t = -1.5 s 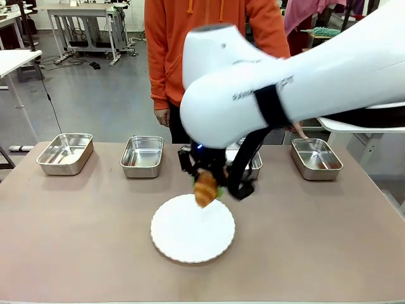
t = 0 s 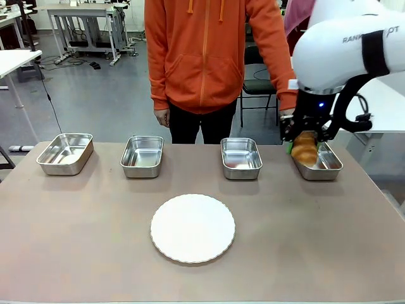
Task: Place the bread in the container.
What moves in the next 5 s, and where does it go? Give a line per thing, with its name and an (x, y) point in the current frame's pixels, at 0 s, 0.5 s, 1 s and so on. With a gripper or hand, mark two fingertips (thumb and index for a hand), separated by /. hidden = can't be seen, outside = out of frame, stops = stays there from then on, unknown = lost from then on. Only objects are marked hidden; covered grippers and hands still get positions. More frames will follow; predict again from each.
golden croissant: (304, 149) (313, 148) (321, 147) (325, 149) (320, 154) (315, 158) (313, 160) (313, 160) (313, 160) (313, 160) hidden
human hand on the right: (292, 130)/(307, 139) (292, 130)/(307, 139) (292, 130)/(307, 139) (292, 130)/(306, 139) (292, 130)/(305, 138) (292, 130)/(304, 138) (277, 129)/(286, 136) (251, 128)/(257, 133) (240, 127)/(241, 131) (233, 125)/(232, 129) (230, 124)/(228, 129)
robot's right gripper: (314, 152)/(291, 151) (335, 145)/(315, 145) (331, 149)/(314, 150) (330, 150)/(312, 151) (328, 150)/(306, 151) (329, 149)/(305, 150) (329, 150)/(304, 151) (329, 150)/(304, 151) (320, 134)/(292, 134) (305, 159)/(274, 161) (308, 177)/(276, 181)

